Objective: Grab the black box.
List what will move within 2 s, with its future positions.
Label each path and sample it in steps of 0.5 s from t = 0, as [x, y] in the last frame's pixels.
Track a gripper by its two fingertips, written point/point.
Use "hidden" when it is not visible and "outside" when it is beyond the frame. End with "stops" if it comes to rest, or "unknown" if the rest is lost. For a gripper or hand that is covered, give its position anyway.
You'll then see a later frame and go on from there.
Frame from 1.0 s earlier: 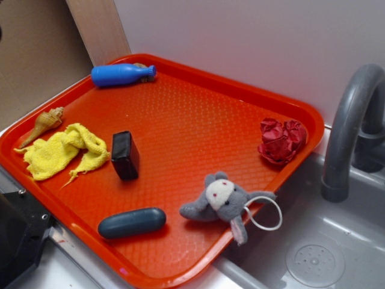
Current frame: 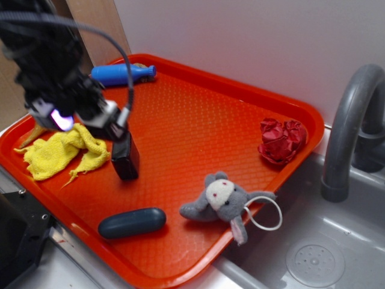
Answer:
black box: [125, 155] [125, 155] [125, 155] [117, 115] [103, 48]
robot's right gripper: [70, 116]/[110, 123] [103, 145]/[146, 152] [112, 147]/[148, 145] [116, 142]/[146, 146] [107, 52]/[131, 54]

